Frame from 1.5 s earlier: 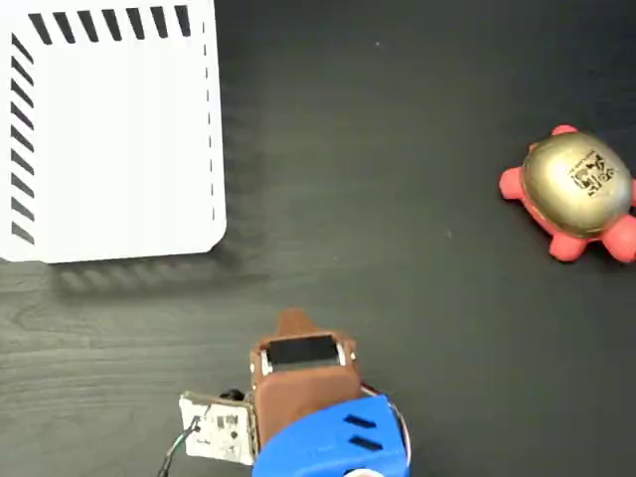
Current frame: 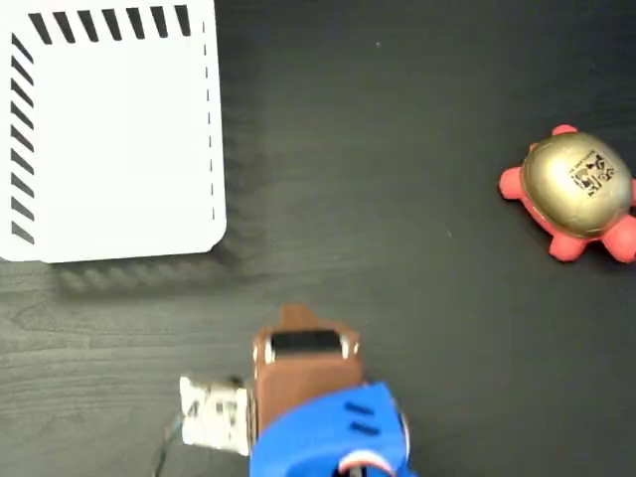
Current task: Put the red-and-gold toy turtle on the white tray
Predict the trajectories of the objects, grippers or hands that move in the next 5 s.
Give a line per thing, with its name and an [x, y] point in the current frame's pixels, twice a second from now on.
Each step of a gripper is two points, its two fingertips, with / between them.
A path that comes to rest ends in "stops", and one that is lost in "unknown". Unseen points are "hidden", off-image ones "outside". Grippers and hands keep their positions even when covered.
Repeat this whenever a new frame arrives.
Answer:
red-and-gold toy turtle: [578, 193] [578, 193] [578, 193] [578, 193] [578, 193] [578, 193] [578, 194] [573, 199] [588, 187] [590, 117] [367, 58]
brown robot gripper: [296, 312]/[293, 305] [397, 240]/[401, 229] [511, 189]/[518, 175] [558, 190]/[574, 163] [564, 204]/[600, 142] [553, 221]/[600, 138] [548, 225]/[593, 145] [548, 225]/[586, 156] [566, 209]/[604, 143] [570, 137]/[602, 67] [357, 84]/[360, 12]

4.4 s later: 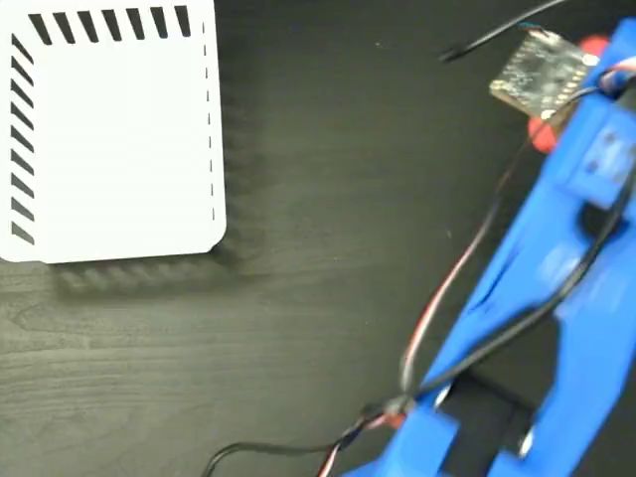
red-and-gold toy turtle: [618, 135] [437, 60] [132, 55] [113, 82] [116, 95] [124, 104] [125, 100] [119, 105] stops
brown robot gripper: [596, 154]/[633, 85] [424, 84]/[435, 11] [132, 88]/[106, 19] [112, 114]/[86, 46] [114, 127]/[89, 60] [122, 137]/[97, 70] [123, 139]/[95, 64] [121, 141]/[87, 45] [111, 129]/[79, 42] [216, 201]/[207, 181] [287, 291]/[284, 282]

